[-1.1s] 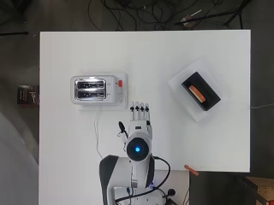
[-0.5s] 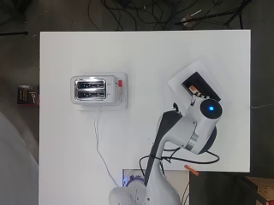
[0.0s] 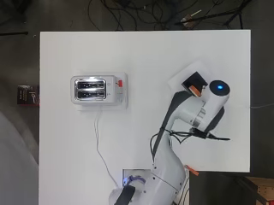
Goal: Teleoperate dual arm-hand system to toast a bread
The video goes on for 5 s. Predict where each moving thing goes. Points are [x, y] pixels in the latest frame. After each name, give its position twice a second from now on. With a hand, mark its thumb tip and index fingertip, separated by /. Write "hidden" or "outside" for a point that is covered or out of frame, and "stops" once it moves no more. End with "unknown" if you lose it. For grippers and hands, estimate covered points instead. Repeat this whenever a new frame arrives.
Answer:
slice of bread: [197, 94] [197, 94] [198, 94] [187, 90] [135, 85] [101, 86] [76, 89] [82, 87] [88, 86] hidden [92, 85]
five-fingered robot hand: [188, 99]/[204, 87] [193, 106]/[209, 83] [198, 103]/[208, 87] [189, 100]/[194, 86] [139, 95]/[140, 80] [103, 92]/[106, 80] [79, 94]/[80, 84] [83, 91]/[84, 82] [87, 89]/[87, 81] [90, 89]/[89, 70] [117, 78]/[132, 62]

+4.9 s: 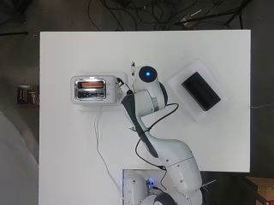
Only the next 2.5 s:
five-fingered robot hand: [118, 78]/[133, 62] [115, 80]/[130, 61] [117, 82]/[133, 64] [119, 84]/[136, 66] [121, 84]/[136, 68] [120, 79]/[135, 60]

